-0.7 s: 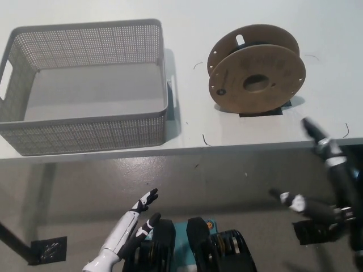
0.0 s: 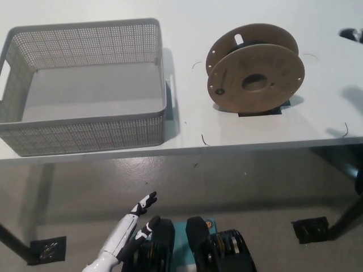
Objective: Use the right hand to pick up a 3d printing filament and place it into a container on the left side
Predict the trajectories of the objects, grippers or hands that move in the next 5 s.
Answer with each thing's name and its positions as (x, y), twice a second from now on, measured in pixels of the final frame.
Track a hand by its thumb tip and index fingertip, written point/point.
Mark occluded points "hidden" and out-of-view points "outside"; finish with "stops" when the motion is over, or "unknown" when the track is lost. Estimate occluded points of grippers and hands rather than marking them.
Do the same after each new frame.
brown cardboard filament spool: (256, 69) (256, 69) (256, 69) (256, 69) (256, 69) (253, 69) (246, 63) (244, 53) (242, 40) (214, 12) (150, 8)
left robot hand: (158, 218)/(155, 193) (157, 223)/(154, 199) (157, 224)/(155, 200) (158, 225)/(155, 200) (158, 223)/(156, 196) (159, 221)/(157, 193) stops
right robot hand: (340, 33)/(362, 0) (297, 41)/(309, 0) (280, 39)/(281, 0) (270, 35)/(261, 0) (272, 61)/(254, 21) (263, 69)/(257, 24) (246, 52)/(259, 16) (252, 39)/(272, 21) (268, 29)/(275, 42) (241, 8)/(245, 17) (178, 0)/(187, 5)

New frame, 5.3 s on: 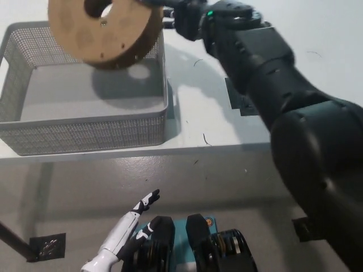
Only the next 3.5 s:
brown cardboard filament spool: (105, 21) (92, 66) (95, 73) (105, 84) (110, 90) stops
left robot hand: (159, 218)/(158, 190) (160, 218)/(160, 192) (163, 216)/(163, 190) (165, 216)/(164, 189) (164, 216)/(164, 190) (164, 217)/(164, 192) (162, 221)/(163, 196) (162, 217)/(161, 193)
right robot hand: (133, 0)/(149, 11) (90, 51)/(112, 18) (96, 62)/(110, 24) outside outside (221, 11)/(247, 0) (257, 146)/(280, 88) (233, 210)/(256, 145)

